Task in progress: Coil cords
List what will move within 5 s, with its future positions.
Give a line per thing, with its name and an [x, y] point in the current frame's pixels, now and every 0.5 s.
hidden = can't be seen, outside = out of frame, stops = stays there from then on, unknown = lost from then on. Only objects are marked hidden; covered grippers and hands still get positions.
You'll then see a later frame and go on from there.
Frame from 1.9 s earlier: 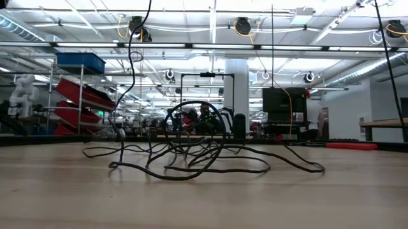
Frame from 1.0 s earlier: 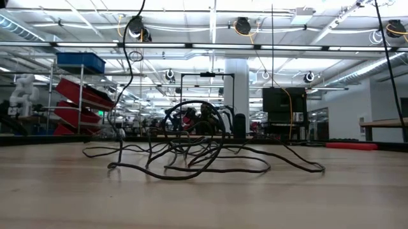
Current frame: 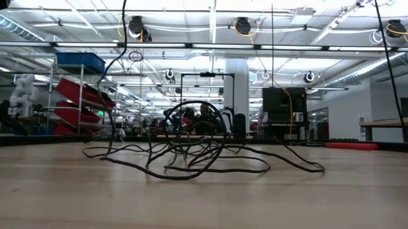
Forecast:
black cord: [185, 144] [184, 143] [184, 143] [184, 142] [186, 142] [186, 144] [172, 142] [162, 142] [162, 142] stops

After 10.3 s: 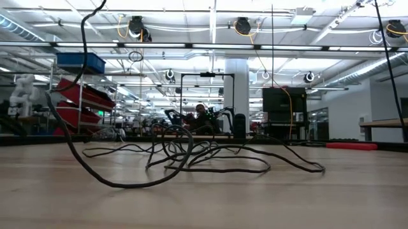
black cord: [167, 141] [166, 141] [168, 141] [168, 141] [168, 141] [168, 141] [168, 141] [172, 141] [177, 141] [181, 142] [183, 142]

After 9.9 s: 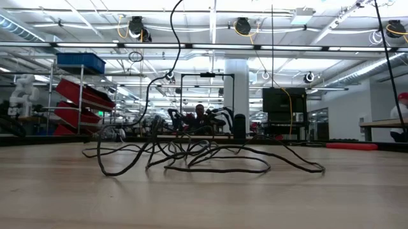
black cord: [181, 144] [181, 143] [179, 142] [175, 142] stops

